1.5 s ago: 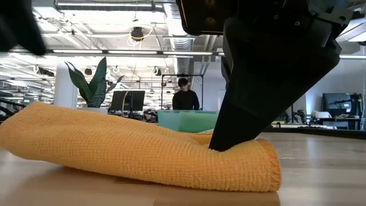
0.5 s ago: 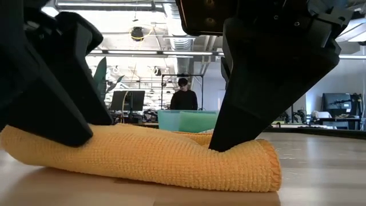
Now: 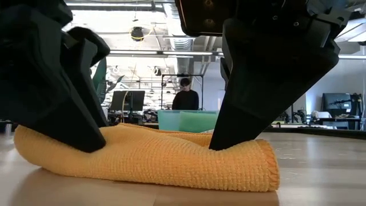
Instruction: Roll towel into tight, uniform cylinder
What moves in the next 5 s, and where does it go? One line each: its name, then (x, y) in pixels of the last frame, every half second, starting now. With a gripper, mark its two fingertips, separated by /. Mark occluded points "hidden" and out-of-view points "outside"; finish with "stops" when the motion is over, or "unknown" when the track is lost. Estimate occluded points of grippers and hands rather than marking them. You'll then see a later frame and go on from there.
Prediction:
orange towel: (146, 156) (147, 152) (148, 149) (149, 148) (148, 149) (145, 150) (144, 150) (143, 149) (149, 150) (161, 154) (163, 164)
left gripper: (97, 149)/(109, 139) (100, 151)/(109, 142) (102, 153)/(110, 145) (103, 154)/(110, 146) (104, 154)/(110, 146) (103, 154)/(110, 146) (99, 157)/(113, 145) (62, 94)/(73, 84) (44, 86)/(55, 76) (56, 145)/(70, 130) (21, 183)/(30, 159)
right gripper: (217, 152)/(220, 146) (250, 120)/(247, 115) (282, 88)/(275, 84) (294, 77)/(270, 69) (257, 127)/(227, 101) (220, 164)/(210, 138) (211, 164)/(212, 147) (215, 165)/(215, 149) (220, 169)/(220, 151) (224, 172)/(223, 153) (260, 192)/(245, 164)

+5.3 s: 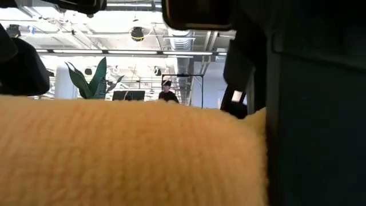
orange towel: (152, 169) (152, 169) (150, 164) (152, 157) (152, 159) (152, 165) (152, 160) (153, 165) (161, 176) (172, 169) (164, 157)
left gripper: (0, 205)/(0, 169) (0, 205)/(0, 169) (0, 174)/(8, 128) (0, 90)/(13, 51) (0, 42)/(12, 33) (0, 118)/(52, 96) (0, 43)/(26, 31) (0, 148)/(45, 125) (0, 191)/(31, 157) (4, 185)/(32, 156) (15, 180)/(44, 150)
right gripper: (289, 205)/(260, 175) (250, 160)/(266, 152) (253, 166)/(271, 155) (268, 168)/(278, 156) (269, 169)/(278, 156) (269, 170)/(279, 157) (271, 171)/(280, 158) (270, 172)/(279, 159) (266, 169)/(278, 156) (274, 142)/(282, 134) (330, 86)/(306, 85)

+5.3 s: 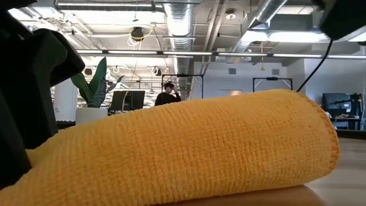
orange towel: (165, 153) (165, 153) (159, 164) (179, 158) (187, 153) (180, 150) (174, 148) (177, 151) (183, 154) (180, 160) (170, 167)
left gripper: (16, 181)/(46, 150) (16, 181)/(46, 150) (28, 183)/(56, 147) (79, 168)/(93, 141) (87, 140)/(99, 120) (70, 95)/(90, 83) (44, 106)/(93, 88) (43, 143)/(88, 120) (50, 171)/(78, 145) (33, 195)/(44, 165) (0, 127)/(19, 107)
right gripper: (365, 31)/(333, 37) (330, 49)/(255, 57) (289, 171)/(242, 124) (269, 184)/(251, 146) (264, 177)/(253, 148) (263, 176)/(253, 148) (263, 176)/(253, 148) (271, 179)/(258, 150) (280, 182)/(265, 152) (312, 190)/(284, 156) (349, 197)/(305, 160)

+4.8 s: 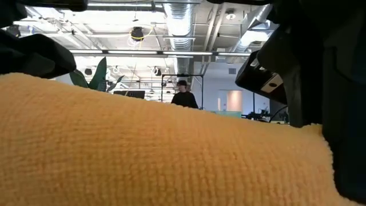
orange towel: (172, 166) (169, 167) (169, 167) (183, 169) (196, 169) (207, 161) (212, 156) (209, 156) (206, 154) (199, 142) (197, 139)
left gripper: (0, 205)/(3, 172) (0, 55)/(36, 48) (0, 86)/(39, 74) (6, 133)/(57, 113) (9, 154)/(69, 131) (3, 70)/(56, 67) (15, 47)/(59, 50) (52, 116)/(84, 105) (83, 170)/(104, 148) (92, 165)/(105, 146) (97, 161)/(106, 144)
right gripper: (352, 197)/(306, 160) (346, 196)/(303, 160) (343, 195)/(301, 160) (331, 187)/(296, 157) (317, 179)/(289, 154) (297, 169)/(275, 150) (282, 163)/(265, 148) (275, 162)/(261, 147) (270, 152)/(260, 139) (274, 104)/(265, 99) (283, 34)/(240, 26)

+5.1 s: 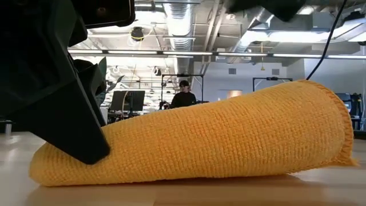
orange towel: (197, 139) (201, 149) (207, 153) (213, 153) (213, 155) (213, 156) (211, 156) (203, 151) stops
left gripper: (98, 161)/(106, 144) (99, 161)/(107, 144) (104, 124)/(113, 114) (112, 64)/(122, 64) (133, 97)/(138, 95) (155, 131)/(153, 125) (174, 158)/(166, 150) (177, 157)/(169, 149) stops
right gripper: (285, 19)/(233, 10) (263, 97)/(240, 92) (259, 138)/(249, 134) (268, 156)/(260, 148) (267, 156)/(260, 148) (266, 156)/(259, 148) (271, 146)/(264, 139) (308, 97)/(297, 93) (335, 84)/(327, 80) (284, 117)/(273, 112) (291, 89)/(285, 78)

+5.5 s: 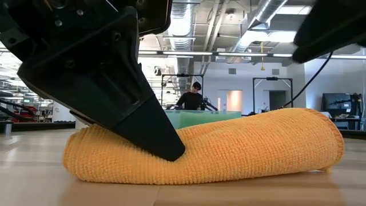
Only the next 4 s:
left gripper: (177, 158)/(169, 149) (177, 157)/(169, 149) (176, 157)/(168, 149) (167, 154)/(164, 146) (95, 72)/(113, 65) (91, 49)/(104, 46) (108, 73)/(121, 73) (100, 85)/(127, 83) (93, 96)/(133, 93)
right gripper: (299, 61)/(297, 43) (239, 87)/(237, 65) (250, 117)/(250, 97) (267, 156)/(263, 141) stops

